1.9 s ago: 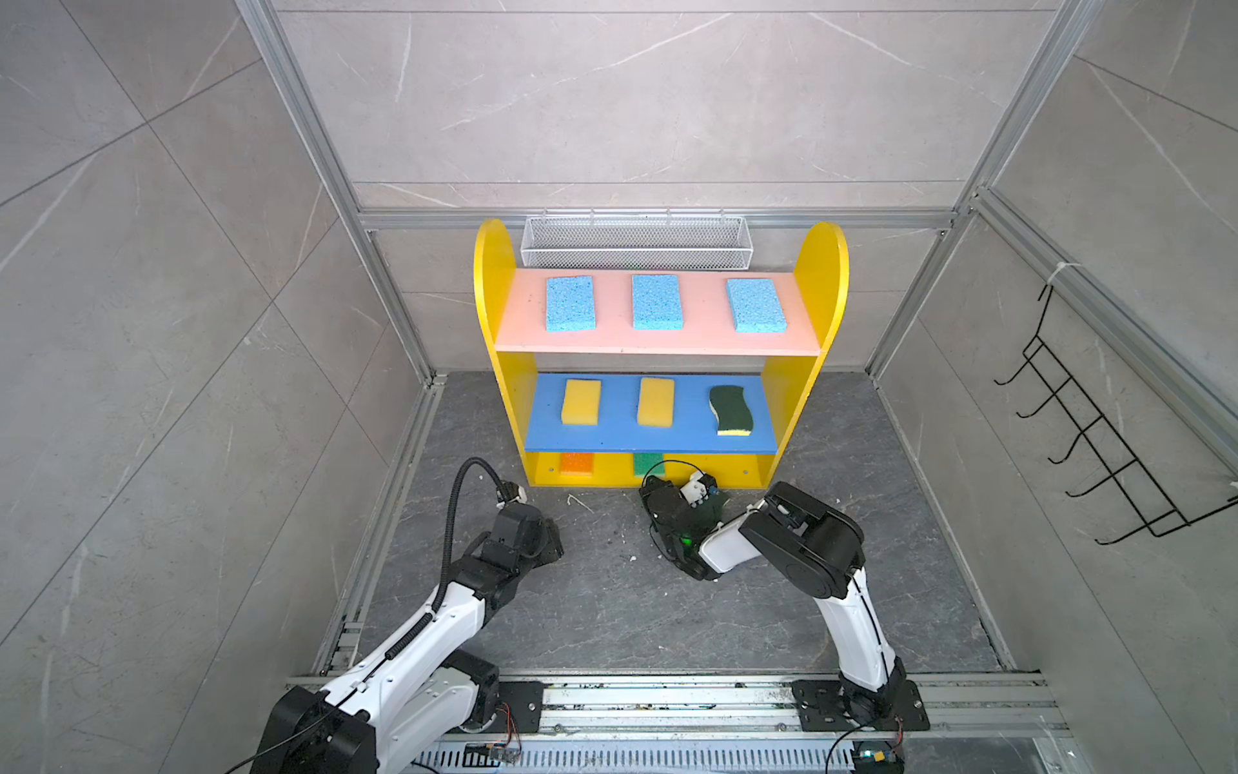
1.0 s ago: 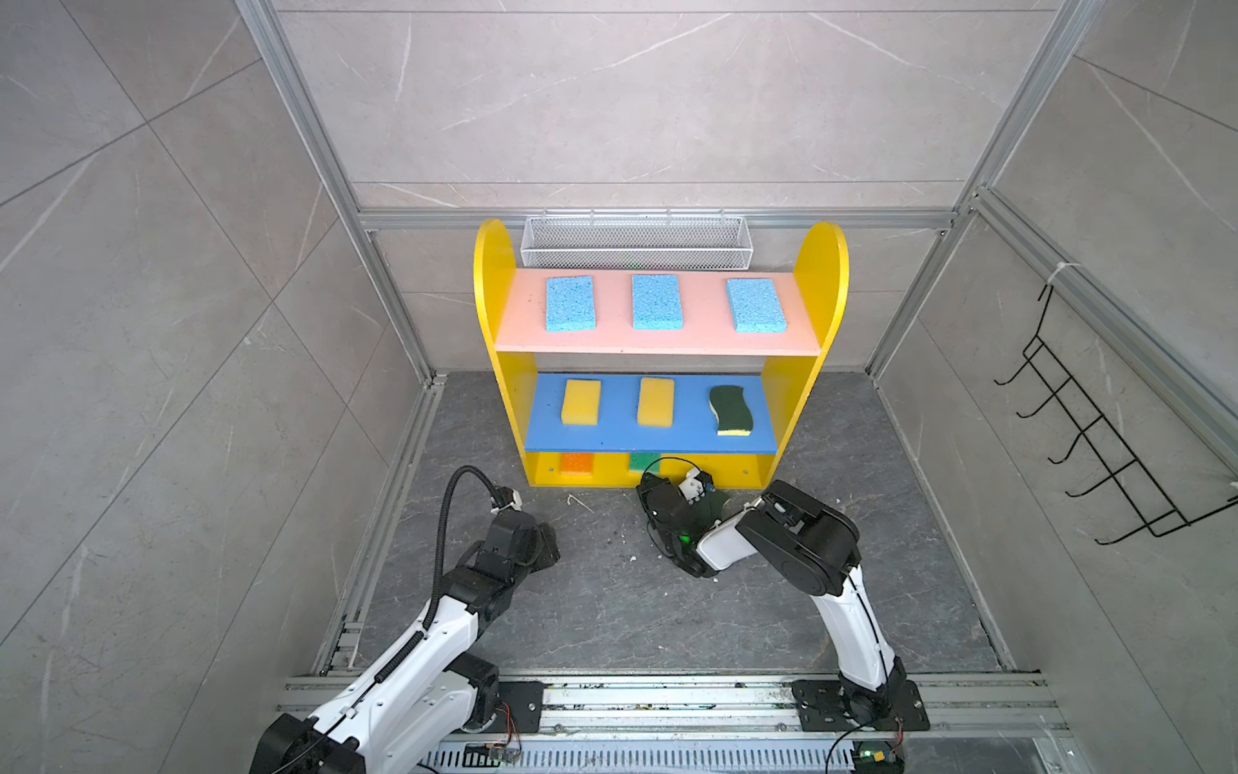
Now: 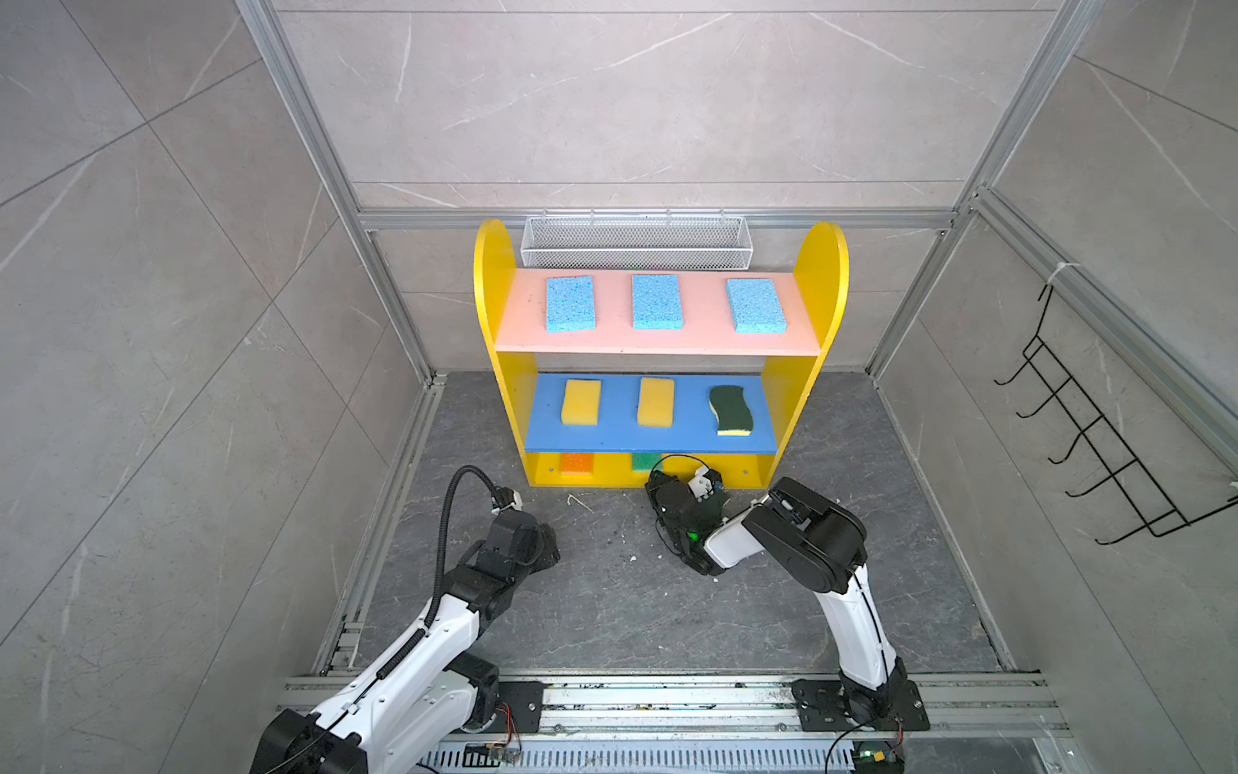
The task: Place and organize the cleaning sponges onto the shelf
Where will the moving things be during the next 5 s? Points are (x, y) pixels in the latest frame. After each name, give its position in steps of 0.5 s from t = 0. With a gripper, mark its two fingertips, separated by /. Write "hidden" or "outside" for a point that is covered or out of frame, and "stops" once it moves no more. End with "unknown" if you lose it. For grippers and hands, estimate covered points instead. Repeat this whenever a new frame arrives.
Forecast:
robot's left gripper: (525, 543)/(553, 533) (520, 545)/(551, 535) (511, 547)/(547, 535) (542, 534)/(585, 532) (540, 536)/(583, 527) (529, 541)/(574, 532) stops
robot's right gripper: (655, 473)/(655, 474) (673, 500)/(674, 501) (678, 476)/(679, 477) (724, 488)/(752, 496) (731, 537)/(767, 538) (714, 549)/(750, 548) (709, 543)/(747, 541) (705, 538)/(743, 534) stops

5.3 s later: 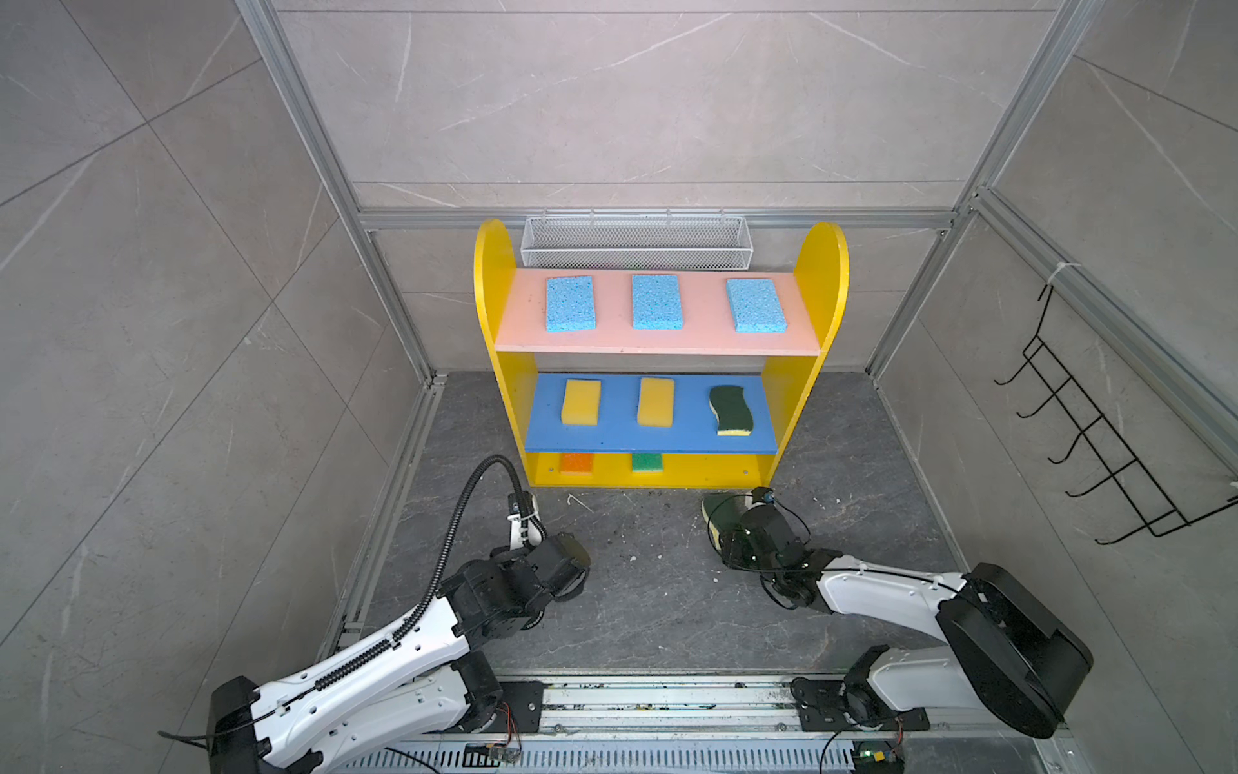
dark green wavy sponge: (722, 521) (718, 495) (718, 484) (718, 474) stops
robot's right gripper: (720, 538)/(742, 541) (711, 510)/(732, 516) (707, 495)/(728, 503) (709, 487)/(731, 495) (712, 483)/(735, 490) (706, 480)/(736, 489) (709, 470)/(741, 478) (717, 480)/(747, 489) (734, 527)/(736, 528) (717, 535)/(718, 536) (717, 526)/(718, 527)

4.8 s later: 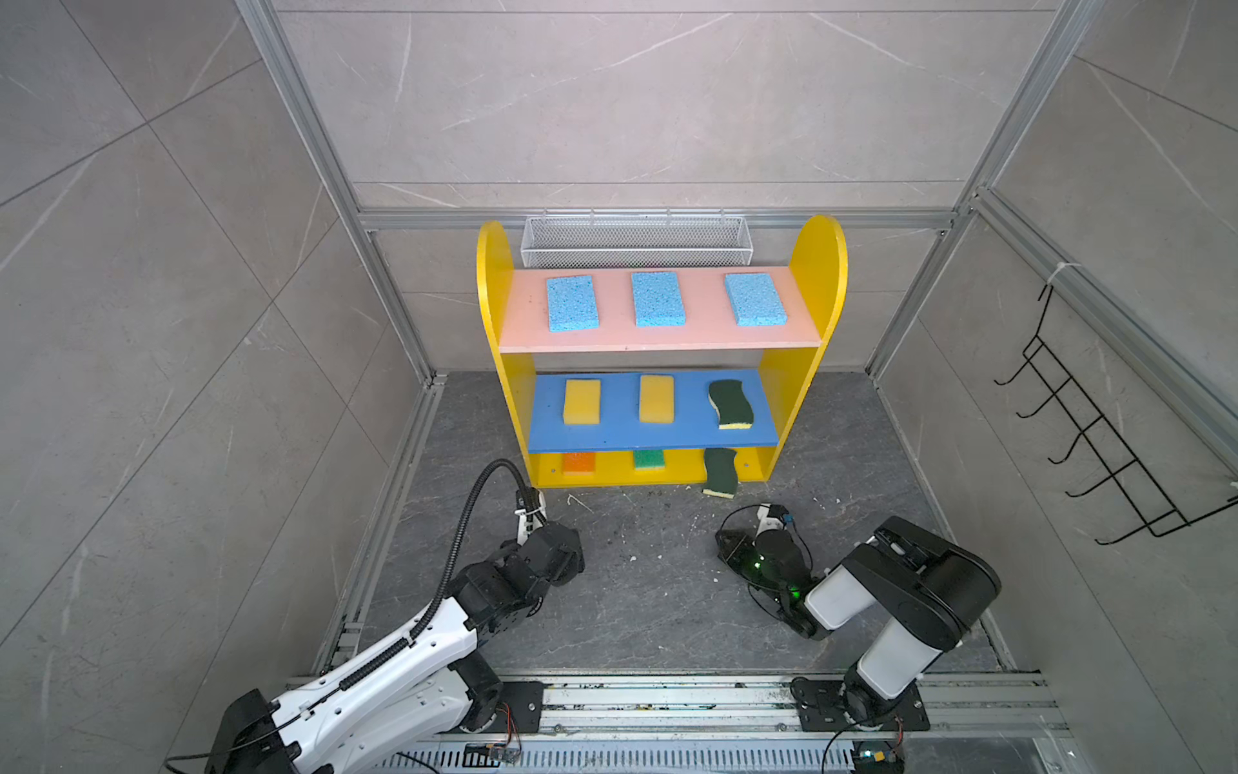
robot's right gripper: (717, 535)/(718, 535) (716, 513)/(716, 514) (719, 503)/(719, 504) (724, 502)/(724, 503) (724, 495)/(725, 495) (727, 487)/(727, 487) (729, 480)/(729, 481) (736, 490)/(736, 491) (729, 501)/(729, 501) (718, 488)/(718, 489) (716, 486)/(716, 487)

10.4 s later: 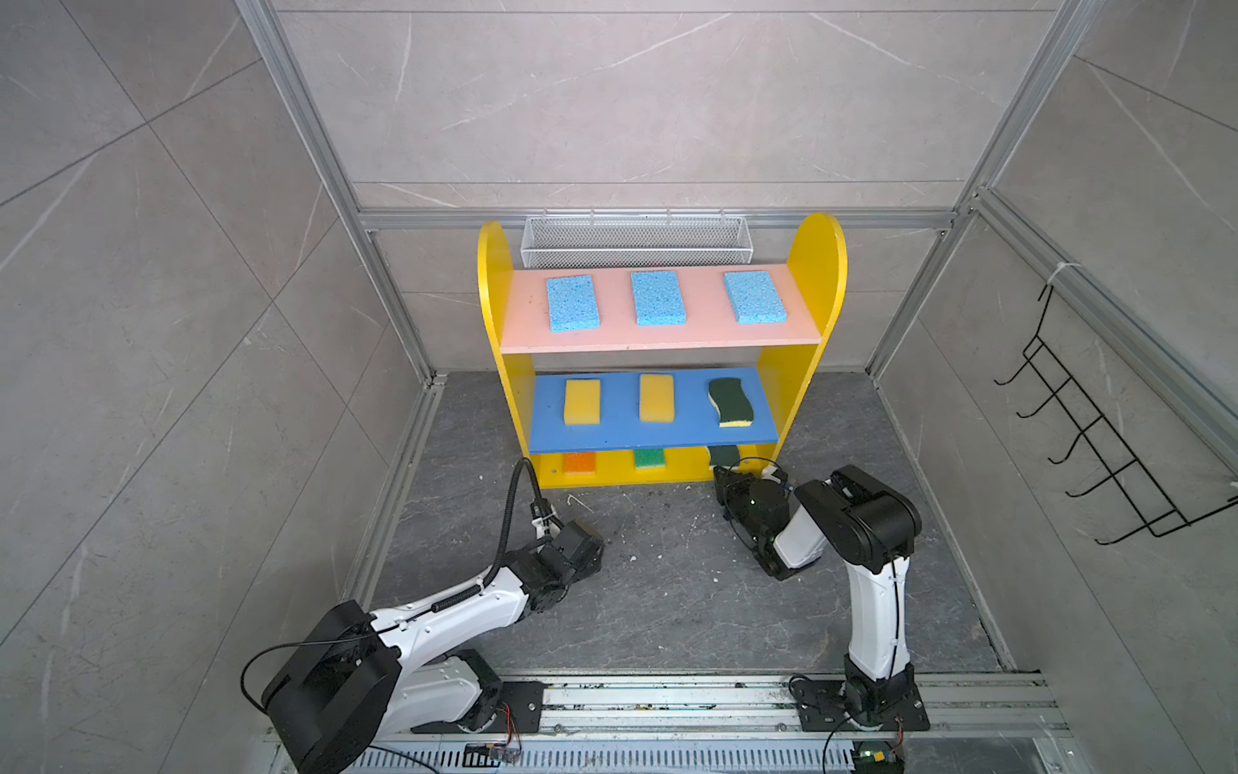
robot's left gripper: (550, 562)/(587, 547) (550, 562)/(587, 548) (550, 563)/(587, 549) (547, 563)/(584, 548) (525, 559)/(566, 545) (481, 517)/(540, 504) (440, 496)/(495, 478) (432, 506)/(482, 490) (431, 490)/(479, 474) (446, 489)/(493, 475) (459, 500)/(506, 491)
robot's right gripper: (715, 470)/(715, 471) (711, 467)/(711, 467) (712, 469)/(712, 470) (724, 491)/(724, 492) (758, 516)/(760, 518) (778, 492)/(826, 513) (809, 460)/(865, 475) (828, 472)/(878, 493) (833, 468)/(881, 490) (808, 475)/(854, 488) (777, 476)/(823, 476)

